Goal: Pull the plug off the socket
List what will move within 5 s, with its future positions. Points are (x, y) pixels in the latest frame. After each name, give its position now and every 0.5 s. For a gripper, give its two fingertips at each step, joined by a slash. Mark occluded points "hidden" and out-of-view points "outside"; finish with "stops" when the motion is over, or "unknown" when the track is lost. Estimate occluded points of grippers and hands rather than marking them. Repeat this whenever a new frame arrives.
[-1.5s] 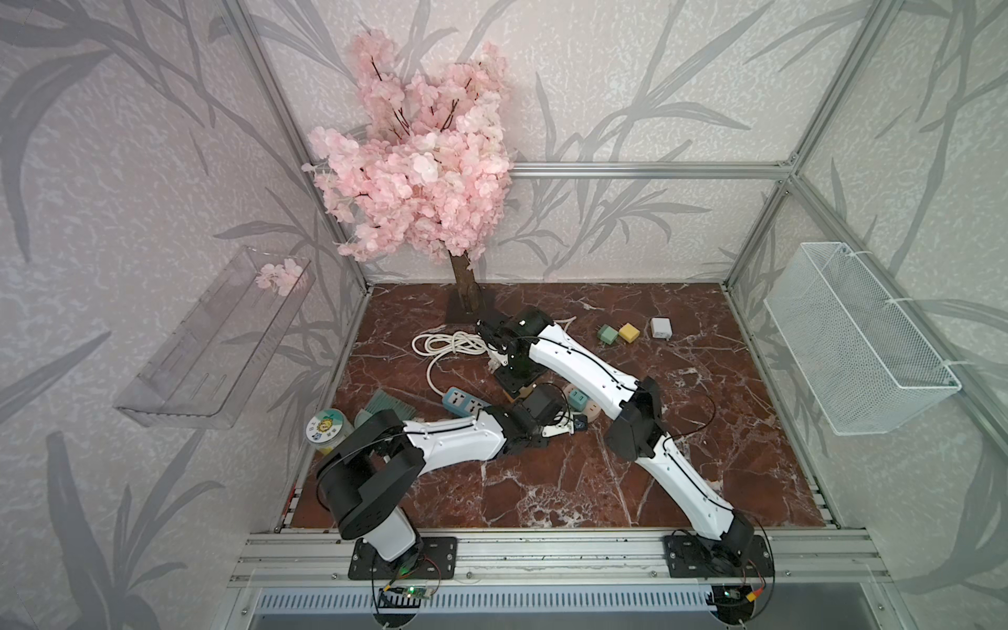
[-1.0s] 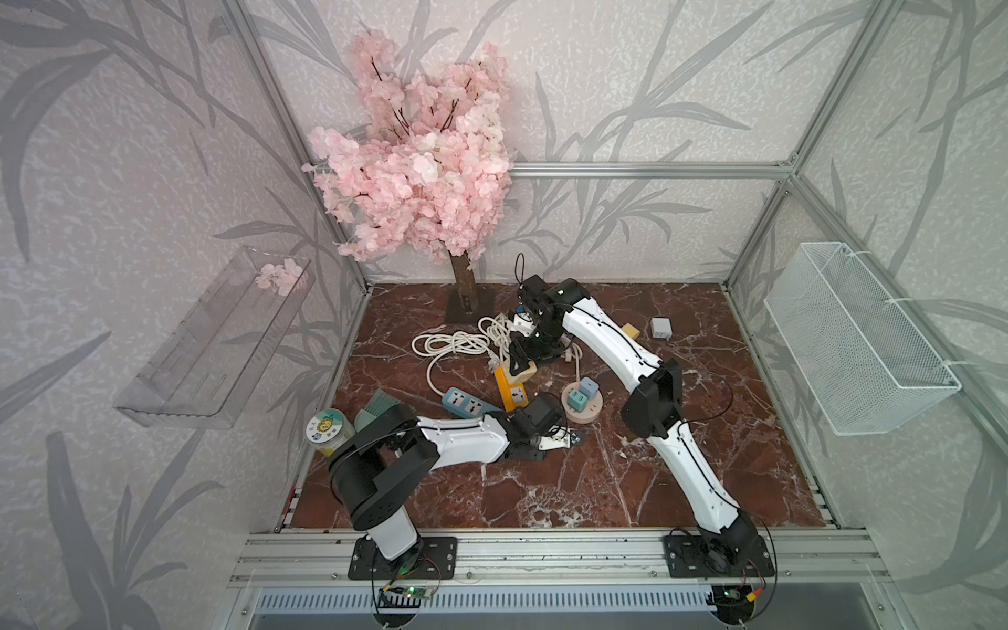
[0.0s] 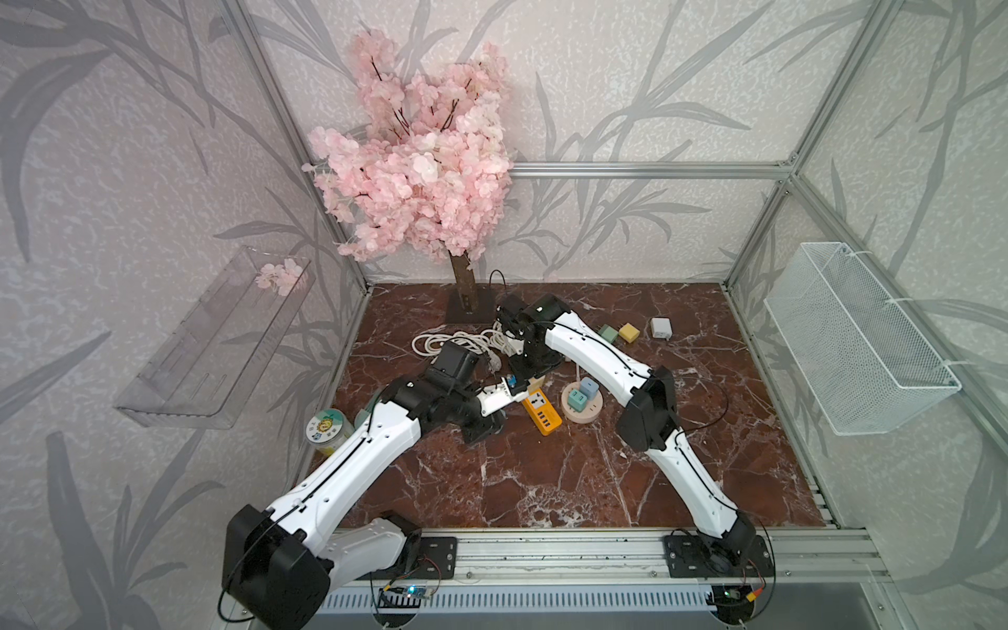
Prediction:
orange power strip: (537, 406) (535, 407) (534, 408) (534, 408) (534, 408) (534, 408) (534, 408) (532, 408) (529, 408) (521, 403) (509, 405)
left gripper: (485, 435)/(476, 441) (478, 424)/(468, 433) (471, 413)/(460, 425) (471, 413)/(460, 425) (473, 413)/(461, 425) (473, 413)/(463, 425) (471, 413)/(461, 425) (469, 411)/(461, 424) (471, 409)/(463, 422) (480, 402)/(471, 414) (491, 404)/(481, 417)

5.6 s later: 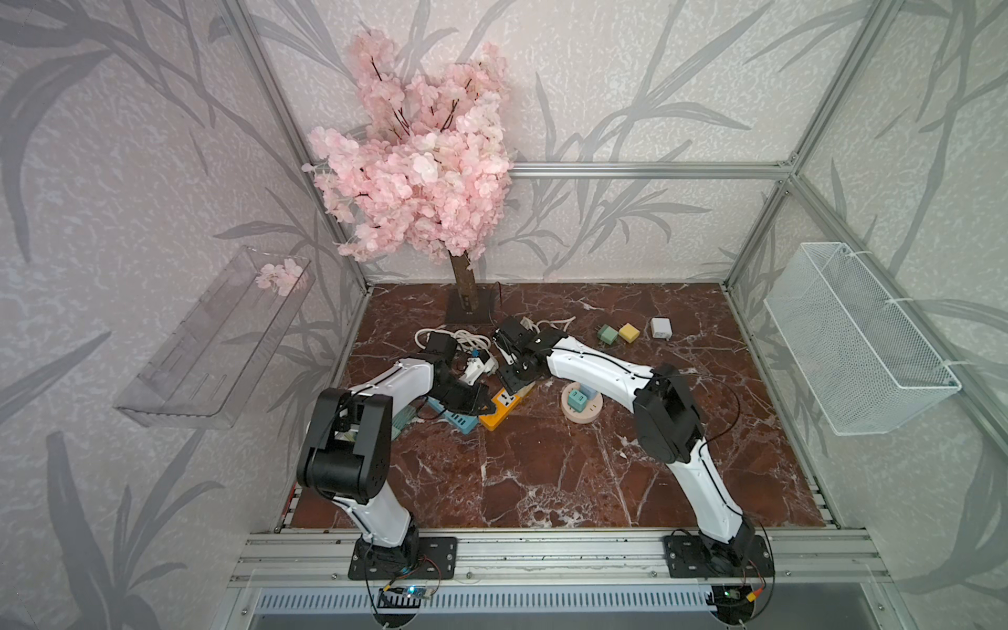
right gripper: (510, 392)/(528, 381) (509, 394)/(526, 383) (510, 394)/(527, 383) (509, 395)/(527, 384) (509, 394)/(527, 384) (513, 390)/(530, 380) (510, 392)/(528, 383) (512, 386)/(531, 376) (508, 381)/(526, 373) (510, 369)/(529, 364) (548, 375)/(567, 371)

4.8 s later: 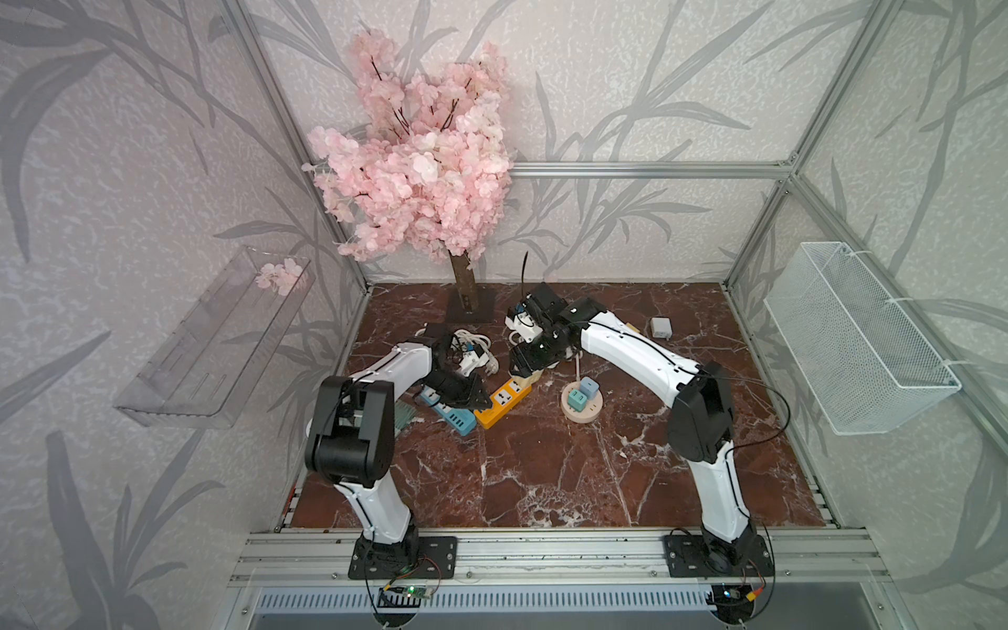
beige cube plug: (528, 373) hidden hidden hidden hidden hidden hidden hidden (687, 348) hidden (687, 348)
left gripper: (491, 402)/(482, 413) (488, 406)/(479, 419) (486, 408)/(476, 422) (484, 408)/(475, 422) (484, 408)/(474, 422) (484, 408)/(474, 422) (484, 408)/(474, 422) (484, 408)/(474, 422) (482, 408)/(472, 422) (478, 407)/(469, 421) (470, 401)/(460, 417)
right gripper: (515, 375)/(534, 369) (599, 375)/(617, 374) (655, 370)/(672, 373) (667, 361)/(684, 364) (674, 355)/(692, 358) (676, 352)/(695, 355) (675, 349)/(697, 352) (675, 344)/(698, 347) (664, 344)/(684, 350) (638, 353)/(644, 367) (618, 382)/(622, 399)

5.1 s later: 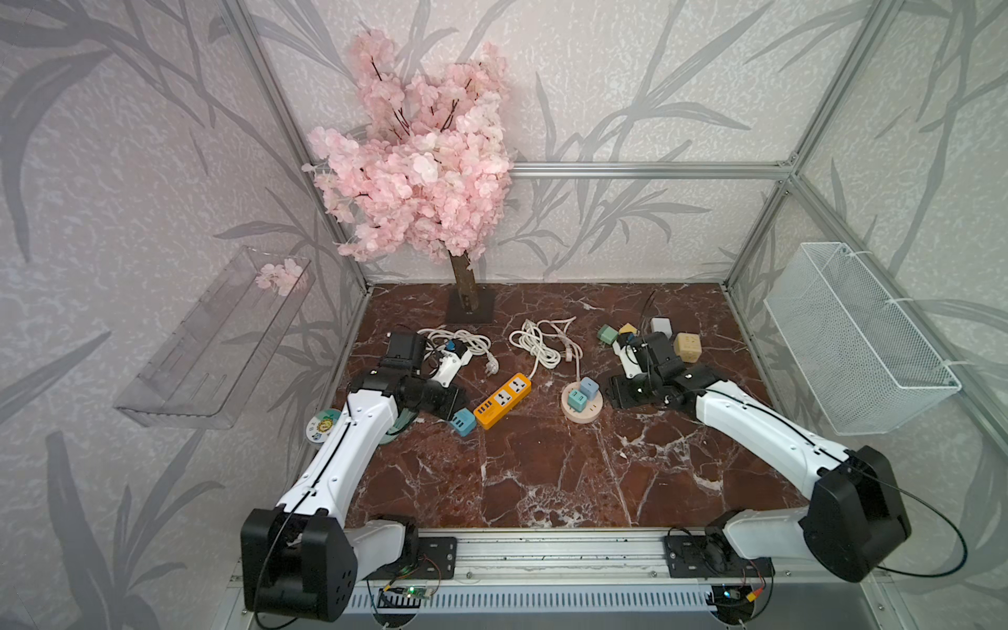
round pink socket with teal and blue plugs: (581, 402) (581, 402) (581, 402) (581, 402) (581, 403) (581, 409) (581, 421) stops
left gripper: (468, 400)/(458, 416) (468, 400)/(458, 416) (502, 389)/(491, 403) (543, 377)/(531, 389) (561, 376)/(548, 387) (566, 391)/(555, 402) (561, 405)/(550, 416) (556, 398)/(542, 411) (558, 376)/(543, 389) (580, 361)/(565, 372) (600, 370)/(586, 381)
right gripper: (614, 389)/(619, 406) (581, 397)/(589, 414) (608, 404)/(614, 421) (614, 402)/(619, 417) (607, 398)/(612, 413) (602, 394)/(606, 409) (597, 391)/(602, 405) (606, 392)/(611, 406) (622, 411)/(630, 428) (621, 444)/(627, 460) (586, 452)/(595, 469)

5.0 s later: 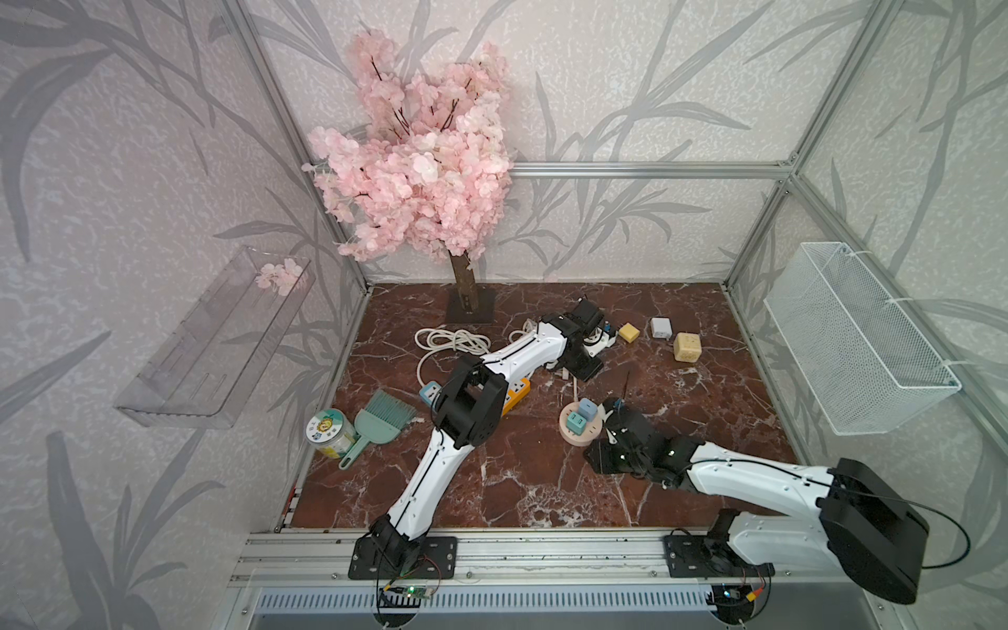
round pink socket with teal and blue plugs: (580, 424) (568, 422) (525, 422) stops
left gripper: (600, 370)/(586, 381) (581, 377)/(567, 388) (547, 379)/(534, 392) (539, 382)/(527, 395) (504, 379)/(493, 393) (499, 394)/(488, 408) (508, 403)/(499, 414) stops
right gripper: (586, 452)/(595, 469) (570, 448)/(578, 464) (564, 443)/(572, 460) (562, 438)/(570, 456) (554, 418)/(564, 438) (537, 408)/(548, 427) (533, 405)/(544, 422) (529, 403)/(540, 421) (526, 405)/(537, 421) stops

